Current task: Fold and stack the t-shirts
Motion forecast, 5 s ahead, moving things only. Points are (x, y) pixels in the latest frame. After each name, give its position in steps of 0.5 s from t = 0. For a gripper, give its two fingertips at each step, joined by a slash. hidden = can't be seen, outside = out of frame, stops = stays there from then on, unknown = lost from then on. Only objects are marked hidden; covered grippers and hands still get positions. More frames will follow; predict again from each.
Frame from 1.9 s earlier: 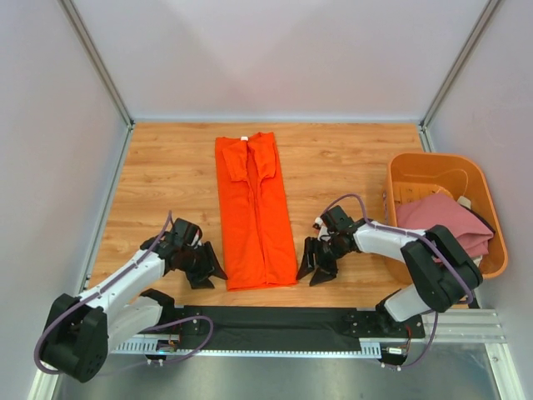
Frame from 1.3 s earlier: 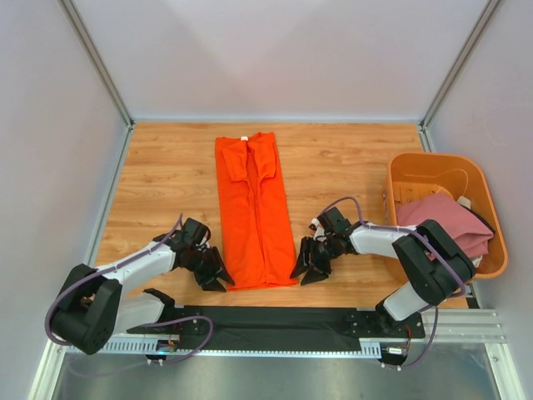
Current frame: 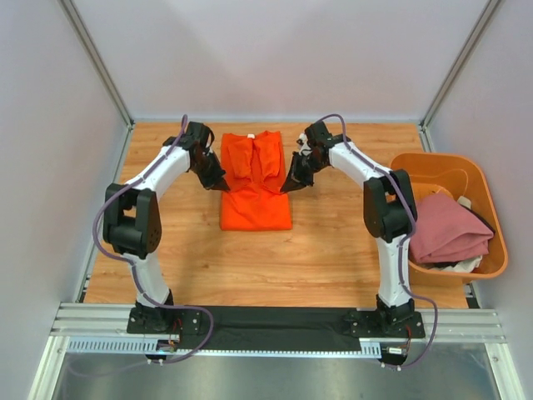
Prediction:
orange t-shirt: (255, 182) (254, 178) (252, 174) (252, 174) (250, 183) (265, 218) (270, 228) (270, 228) (269, 226) (267, 223) (265, 217)
robot's left gripper: (229, 190)/(229, 190) (223, 186)/(223, 186) (202, 183)/(223, 174) (216, 214)/(233, 206) (228, 227)/(236, 224) (213, 257)/(231, 247) (224, 236)/(236, 231) (232, 238)/(242, 234) (239, 236)/(239, 236) (239, 213)/(239, 213) (228, 217)/(235, 215)
robot's right gripper: (283, 191)/(283, 191) (282, 181)/(282, 181) (284, 167)/(297, 177) (281, 201)/(296, 207) (285, 221)/(285, 221) (302, 258)/(312, 261) (294, 223)/(305, 223) (298, 226)/(302, 226) (299, 226)/(300, 226) (302, 218)/(302, 218) (298, 211)/(303, 211)

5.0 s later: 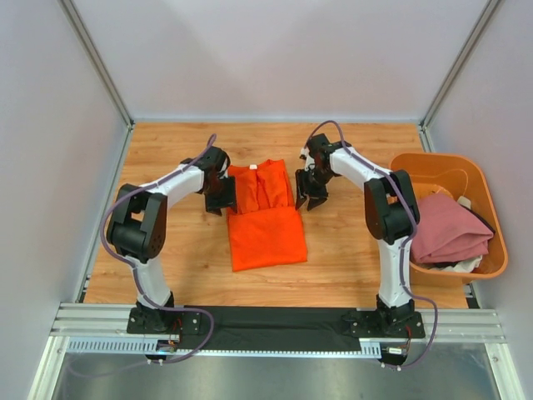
orange t-shirt: (265, 217) (265, 217) (265, 213) (272, 213) (270, 215) (268, 216) (269, 217) (271, 217) (274, 217) stops
robot's left gripper: (223, 214)/(236, 211) (251, 211)/(251, 211) (245, 220)/(245, 220) (250, 242)/(250, 242) (240, 264)/(240, 264) (244, 221)/(244, 221) (244, 211)/(244, 211) (242, 203)/(242, 203) (240, 213)/(240, 213) (218, 228)/(230, 225) (227, 267)/(240, 261)
robot's right gripper: (297, 209)/(307, 210) (278, 205)/(279, 205) (294, 216)/(294, 216) (268, 236)/(271, 237) (292, 267)/(294, 268) (294, 212)/(300, 214) (301, 209)/(301, 209) (306, 201)/(306, 201) (307, 211)/(307, 211) (317, 225)/(335, 229) (313, 260)/(326, 267)

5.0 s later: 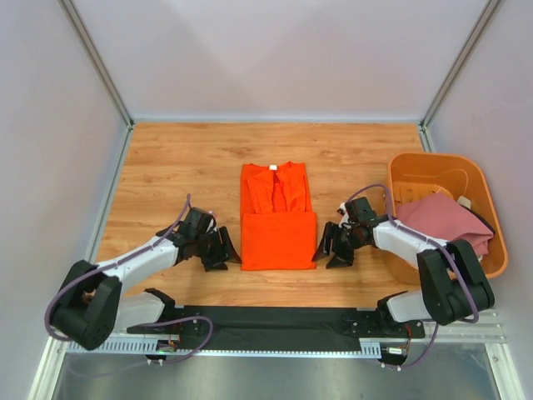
orange t-shirt: (277, 217) (277, 217) (277, 217) (275, 227) (271, 248) (266, 260) (265, 257) (267, 262) (265, 252) (263, 240) (262, 235)
robot's left gripper: (228, 267)/(241, 261) (239, 260)/(248, 255) (242, 258)/(250, 254) (245, 256)/(245, 256) (236, 279)/(236, 279) (226, 299)/(226, 299) (224, 283)/(224, 283) (225, 296)/(225, 296) (226, 262)/(226, 262) (228, 232)/(228, 232) (213, 188)/(235, 179)
robot's right gripper: (313, 260)/(325, 266) (307, 257)/(314, 260) (303, 257)/(310, 260) (306, 260)/(306, 260) (310, 286)/(310, 286) (308, 296)/(308, 296) (307, 289)/(307, 289) (312, 299)/(312, 299) (303, 267)/(303, 267) (294, 242)/(294, 242) (297, 191)/(308, 201)

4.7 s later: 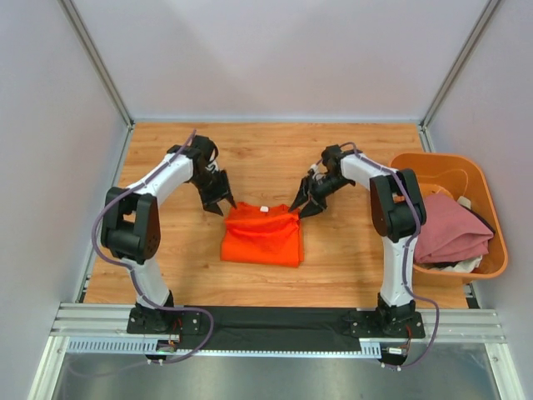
orange t-shirt: (262, 235) (262, 235) (262, 235) (262, 234) (260, 231) (256, 218) stops
robot's left gripper: (223, 214)/(236, 207) (212, 192)/(229, 188) (223, 209)/(236, 207) (233, 204)/(233, 204) (225, 201)/(225, 201) (223, 188)/(228, 187) (219, 174)/(230, 173) (219, 201)/(236, 197) (198, 212)/(218, 206) (206, 188)/(225, 185) (223, 183)/(236, 183)
robot's right gripper: (290, 212)/(296, 219) (299, 201)/(313, 207) (296, 212)/(306, 213) (298, 211)/(298, 211) (297, 204)/(297, 204) (299, 194)/(300, 194) (302, 196)/(312, 199) (296, 222)/(301, 224) (288, 234)/(288, 234) (303, 218)/(309, 220) (308, 230)/(314, 232)

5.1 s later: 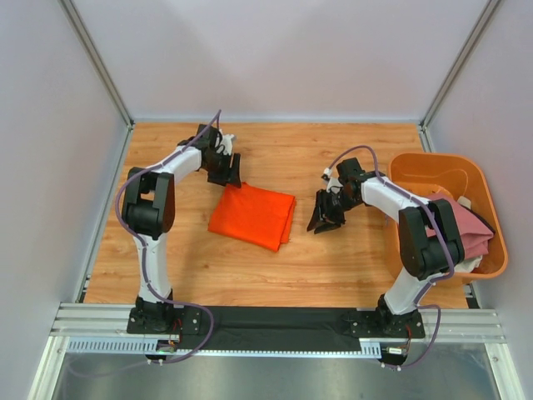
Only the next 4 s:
orange t-shirt: (253, 216) (251, 214) (235, 196) (191, 166) (167, 149) (157, 142) stops
robot's left gripper: (227, 185)/(240, 186) (237, 190)/(238, 190) (213, 177)/(213, 177) (165, 144)/(165, 144) (145, 122)/(145, 122) (127, 114)/(149, 121) (195, 133)/(223, 136) (215, 240)/(231, 246) (237, 264)/(240, 261)
robot's right gripper: (308, 230)/(314, 232) (308, 234)/(313, 236) (308, 237)/(313, 238) (306, 241)/(310, 243) (305, 239)/(309, 241) (303, 234)/(306, 236) (312, 231)/(318, 233) (317, 250)/(336, 262) (320, 248)/(329, 258)

